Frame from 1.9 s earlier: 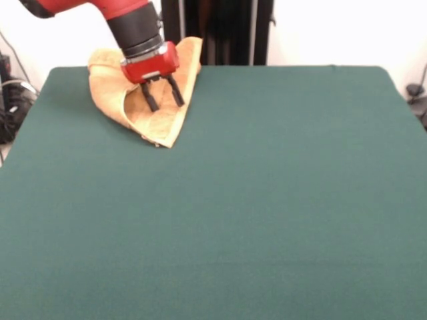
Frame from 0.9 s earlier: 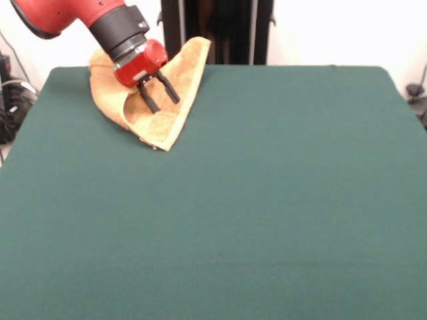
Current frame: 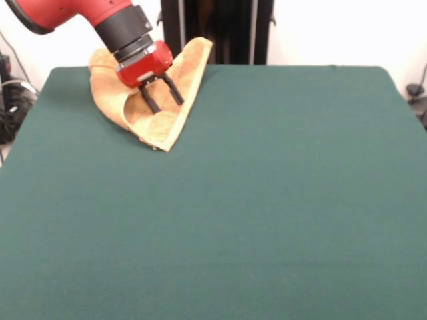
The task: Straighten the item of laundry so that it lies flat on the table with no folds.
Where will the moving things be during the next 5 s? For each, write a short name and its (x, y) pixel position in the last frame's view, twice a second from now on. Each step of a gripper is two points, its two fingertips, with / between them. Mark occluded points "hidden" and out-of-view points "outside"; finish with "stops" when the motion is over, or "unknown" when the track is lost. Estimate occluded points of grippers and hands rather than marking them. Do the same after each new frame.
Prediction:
orange towel: (146, 90) (147, 91) (147, 91) (151, 95) (187, 131) (223, 162) (231, 167) (230, 167) (225, 165) (204, 163) (178, 168)
gripper: (181, 103)/(165, 111) (165, 111)/(165, 111) (165, 112)/(165, 112) (168, 114)/(168, 114) (245, 175)/(245, 175) (289, 191)/(285, 193) (304, 182)/(282, 195) (304, 185)/(280, 196) (283, 183)/(259, 191) (248, 182)/(224, 187) (199, 190)/(175, 194)

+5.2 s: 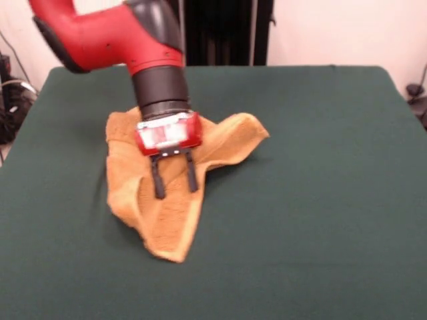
orange towel: (168, 171) (163, 173) (175, 177) (189, 177) (197, 177) (199, 177) (202, 176) stops
gripper: (194, 190)/(170, 195) (176, 188)/(159, 196) (195, 188)/(181, 198) (231, 191)/(214, 200) (247, 191)/(230, 201) (248, 191)/(230, 201) (256, 193)/(238, 202) (262, 195)/(241, 204) (263, 196)/(242, 204) (262, 196)/(240, 203) (258, 175)/(237, 182)

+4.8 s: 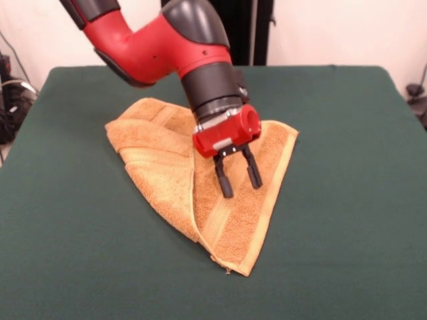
gripper: (259, 187)/(238, 194) (261, 153)/(240, 162) (265, 148)/(244, 157) (275, 153)/(254, 162) (268, 155)/(247, 164) (258, 152)/(237, 160) (238, 153)/(217, 161) (223, 163)/(200, 171) (219, 173)/(198, 181) (219, 175)/(199, 183) (242, 174)/(219, 182)

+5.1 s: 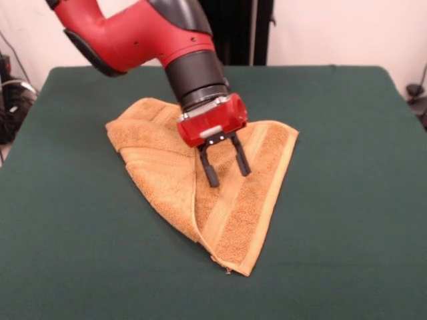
gripper: (246, 174)/(223, 182) (260, 175)/(237, 182) (252, 180)/(229, 187) (247, 179)/(224, 187) (200, 177)/(178, 184) (195, 175)/(173, 183) (204, 175)/(181, 184) (227, 177)/(206, 186) (242, 184)/(220, 193) stops

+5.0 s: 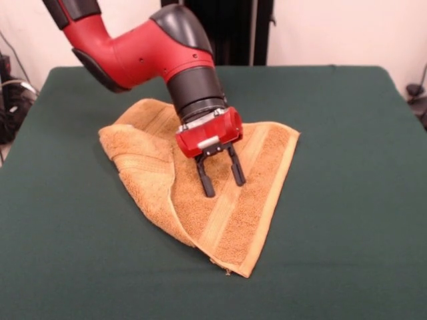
orange towel: (202, 178) (200, 178) (200, 178) (200, 178) (199, 178) (199, 179) (197, 179) (190, 183) (175, 185) (168, 187) (168, 187)
gripper: (242, 184)/(220, 193) (239, 184)/(217, 192) (230, 181)/(207, 189) (210, 178)/(187, 185) (208, 183)/(184, 189) (208, 186)/(184, 191) (206, 187)/(182, 192) (193, 190)/(168, 194) (159, 190)/(134, 194) (131, 188)/(106, 191) (119, 187)/(93, 189)

